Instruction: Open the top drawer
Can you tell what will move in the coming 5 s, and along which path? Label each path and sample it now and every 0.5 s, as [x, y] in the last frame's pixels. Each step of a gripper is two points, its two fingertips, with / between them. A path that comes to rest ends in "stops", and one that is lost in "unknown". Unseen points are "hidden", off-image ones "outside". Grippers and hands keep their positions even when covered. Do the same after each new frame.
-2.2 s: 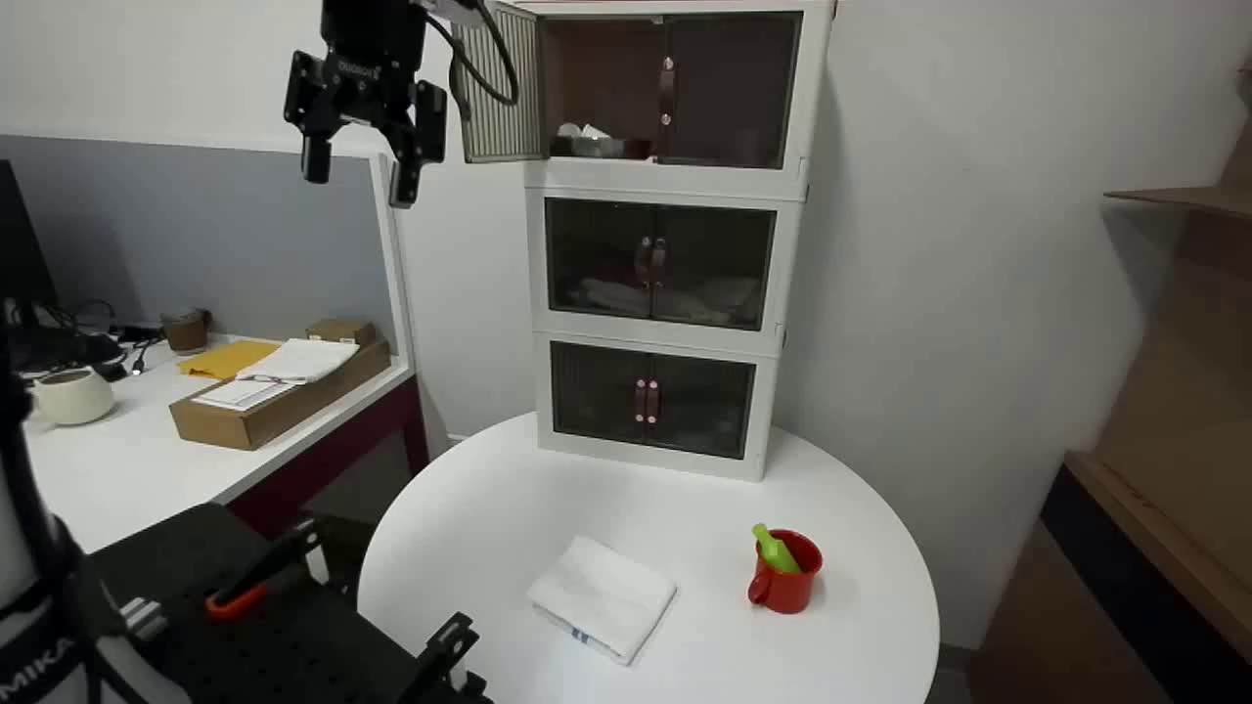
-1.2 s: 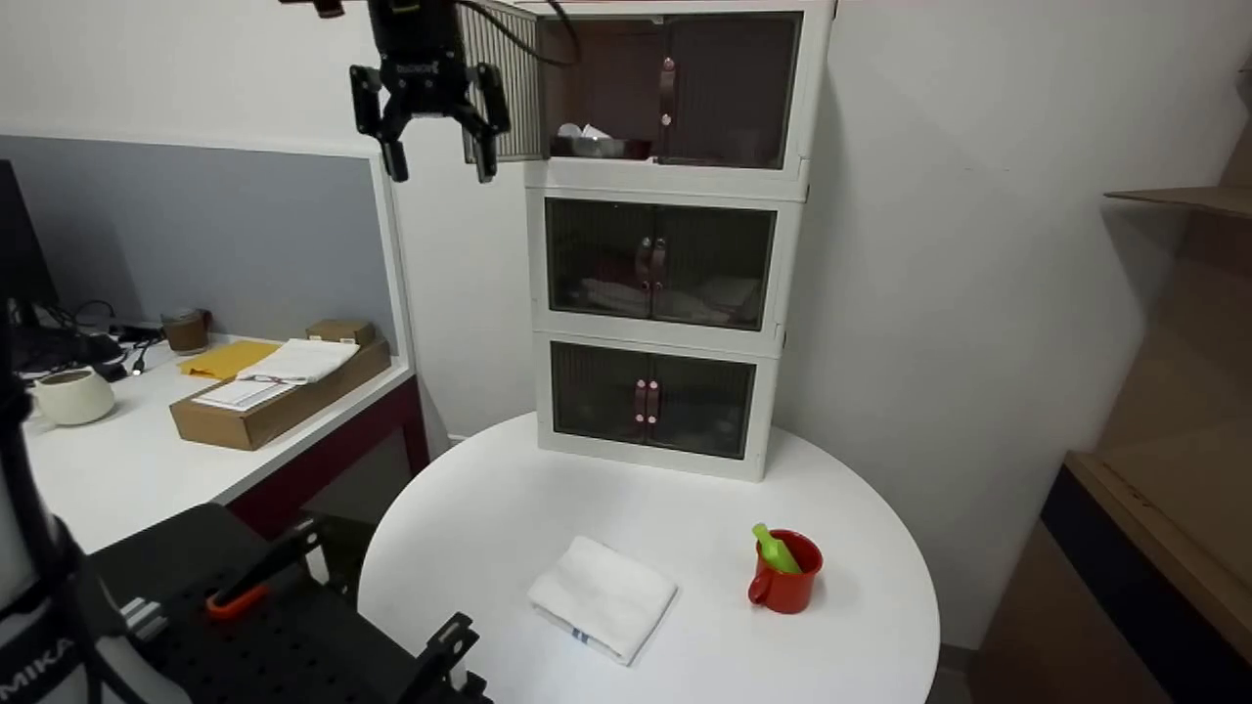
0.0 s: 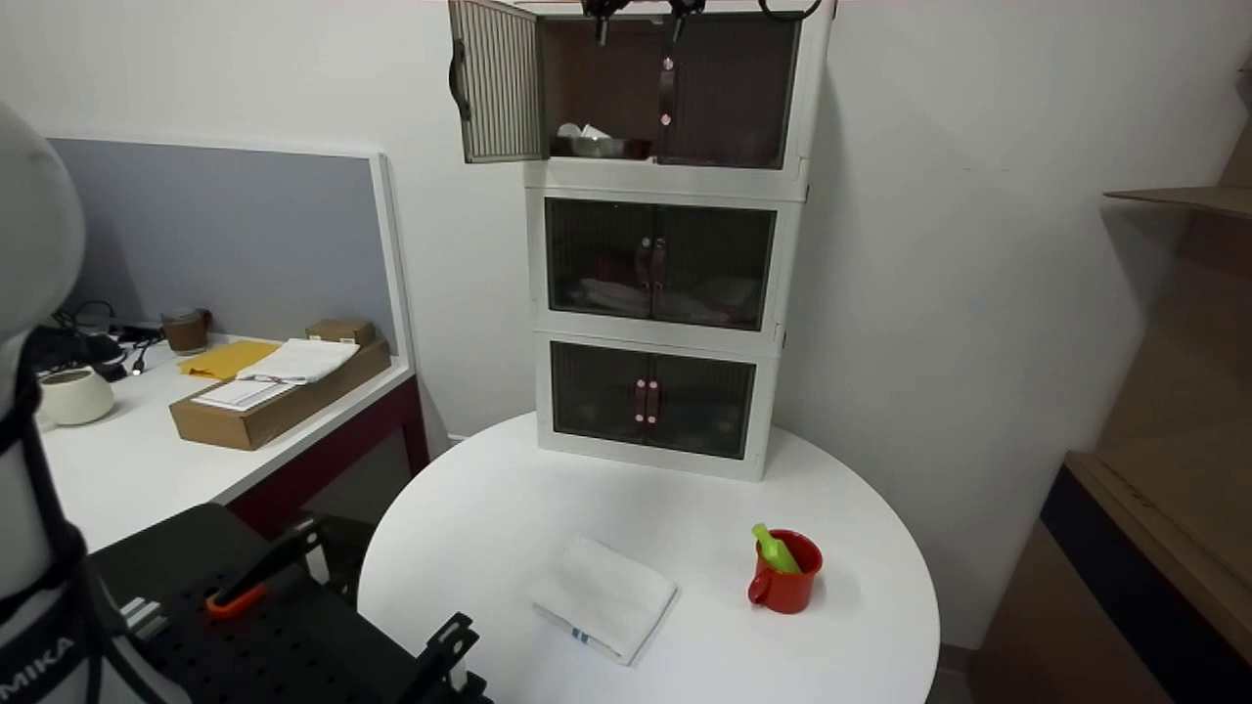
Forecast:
black two-finger gripper: [601, 43]/[675, 41] [613, 26]/[628, 43] [630, 38]/[621, 51] [627, 58]/[616, 68] [617, 75]/[603, 84] [626, 75]/[613, 84] [635, 76]/[623, 84] [637, 79]/[624, 88] [638, 85]/[624, 95] [646, 88]/[633, 99] [656, 90]/[643, 101]

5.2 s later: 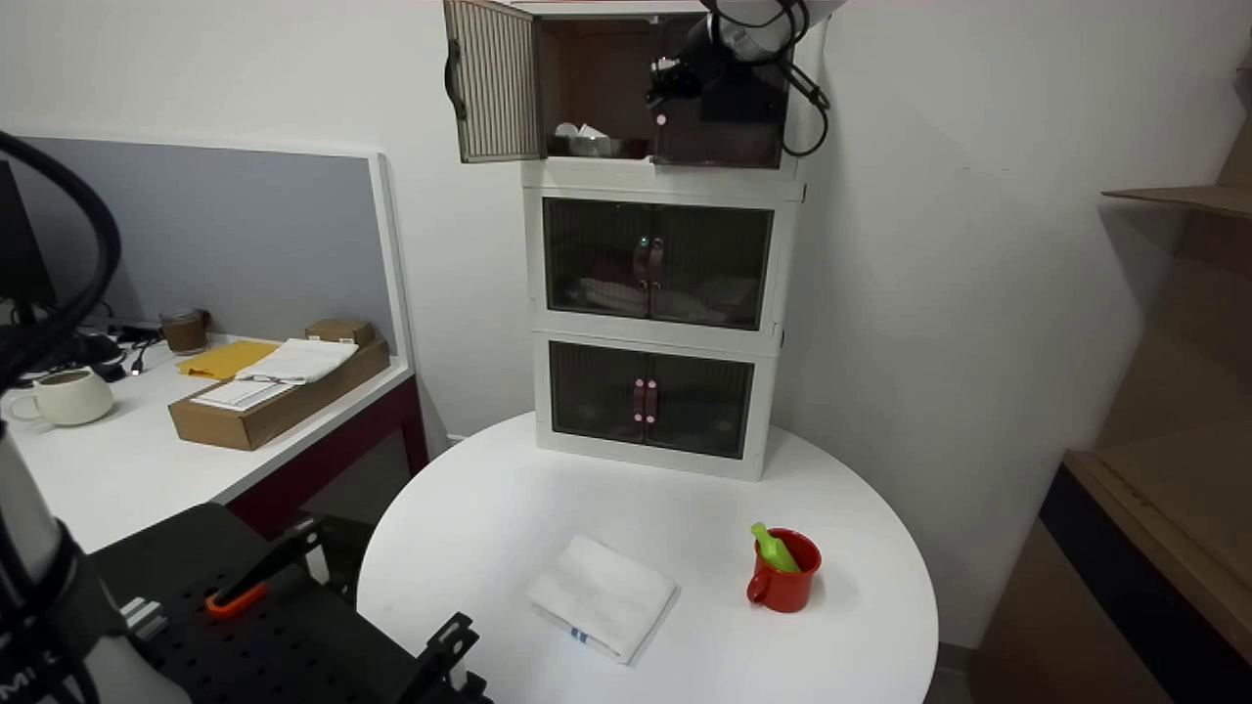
black two-finger gripper: [659, 90]/[648, 102] [650, 90]/[638, 103] [627, 83]/[616, 97] [629, 67]/[647, 73] [635, 49]/[688, 47] [640, 35]/[720, 25] outside outside outside outside outside

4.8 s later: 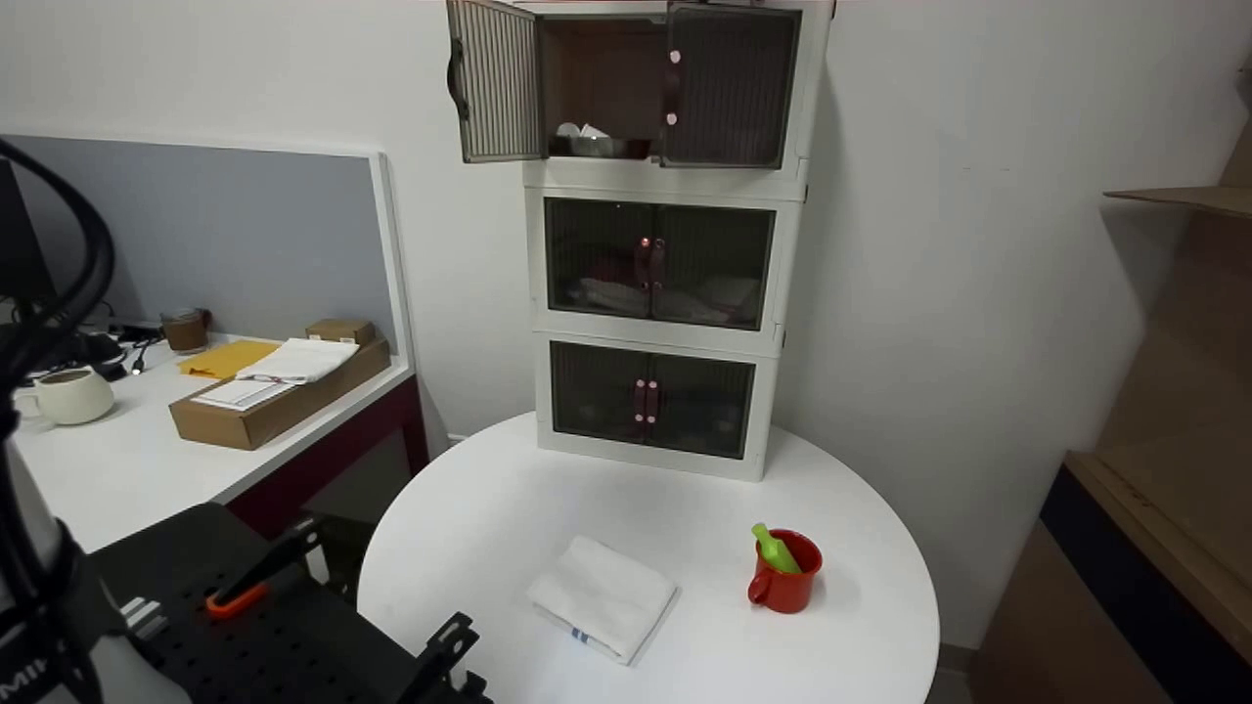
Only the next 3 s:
dark translucent cabinet door: [730, 86] [735, 85] [753, 84] [774, 84] stops

